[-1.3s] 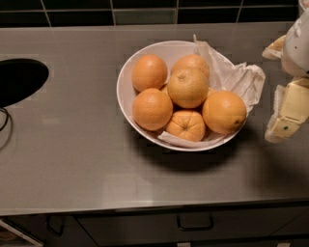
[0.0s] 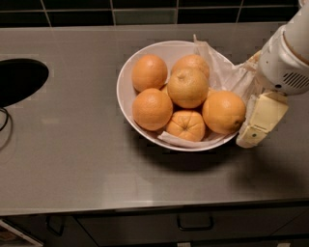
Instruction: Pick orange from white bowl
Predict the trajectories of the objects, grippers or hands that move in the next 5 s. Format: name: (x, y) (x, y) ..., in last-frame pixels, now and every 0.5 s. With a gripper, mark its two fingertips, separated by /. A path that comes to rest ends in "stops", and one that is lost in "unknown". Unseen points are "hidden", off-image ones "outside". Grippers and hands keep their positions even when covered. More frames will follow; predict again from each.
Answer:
robot gripper: (241, 144)/(240, 70) (233, 140)/(236, 78) (226, 137)/(231, 87) (223, 135)/(229, 89) (220, 134)/(228, 88) (218, 134)/(228, 89) (217, 135)/(227, 90) (216, 137)/(227, 93) (214, 137)/(226, 94) (213, 136)/(226, 92) (212, 134)/(225, 92)

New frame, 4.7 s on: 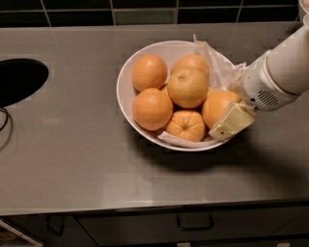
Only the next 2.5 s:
orange: (224, 111) (224, 111) (224, 110) (224, 109) (227, 102) (231, 96)
robot gripper: (212, 136)/(226, 92) (212, 134)/(225, 92) (211, 132)/(224, 92) (211, 131)/(223, 92) (214, 125)/(226, 83) (217, 120)/(230, 75)

